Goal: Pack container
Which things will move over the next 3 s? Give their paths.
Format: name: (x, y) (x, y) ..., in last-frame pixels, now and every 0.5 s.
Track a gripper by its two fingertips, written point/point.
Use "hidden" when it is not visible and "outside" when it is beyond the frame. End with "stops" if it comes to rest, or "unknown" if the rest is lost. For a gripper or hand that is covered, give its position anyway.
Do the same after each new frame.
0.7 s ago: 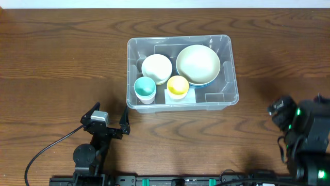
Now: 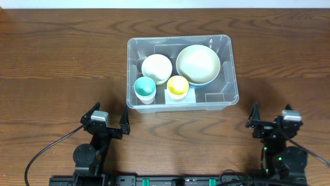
robot's right gripper: (256, 102)/(286, 105) (249, 100)/(279, 100) (245, 103)/(273, 103) stops

